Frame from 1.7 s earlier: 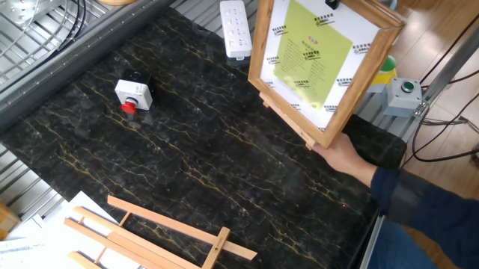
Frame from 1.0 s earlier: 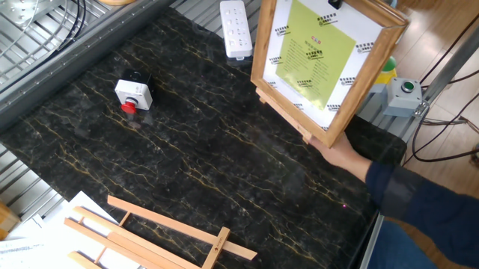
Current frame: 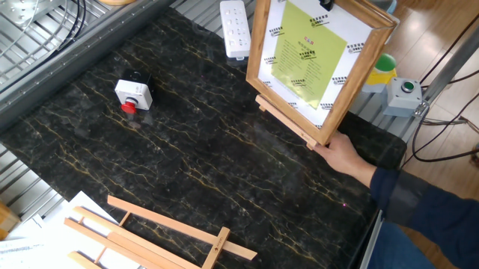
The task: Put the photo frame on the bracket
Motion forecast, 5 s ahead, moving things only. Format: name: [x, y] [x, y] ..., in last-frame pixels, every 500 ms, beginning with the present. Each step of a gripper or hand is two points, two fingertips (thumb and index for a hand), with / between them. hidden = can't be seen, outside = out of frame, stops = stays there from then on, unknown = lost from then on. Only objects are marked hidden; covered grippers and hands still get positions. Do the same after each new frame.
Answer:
wooden photo frame: [308, 52] [309, 54] [311, 56] [312, 58] [311, 58] [312, 58] [313, 58] [313, 58] [314, 58] [316, 57] [318, 56]
human hand: [313, 147]/[323, 130] [311, 147]/[322, 130] [311, 148]/[323, 131] [321, 148]/[327, 133] [339, 152]/[336, 145] [344, 156]/[339, 153] stops

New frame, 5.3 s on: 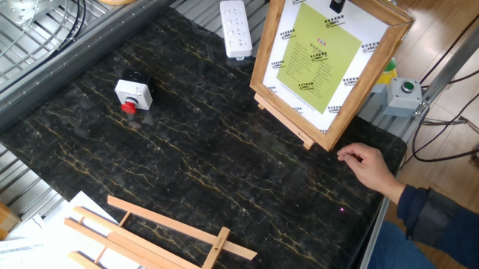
black robot gripper: [335, 10]/[342, 5] [339, 9]/[346, 3] [342, 7]/[349, 2] [349, 4]/[355, 1] [357, 1]/[363, 0] [360, 1]/[367, 0] outside outside outside outside outside

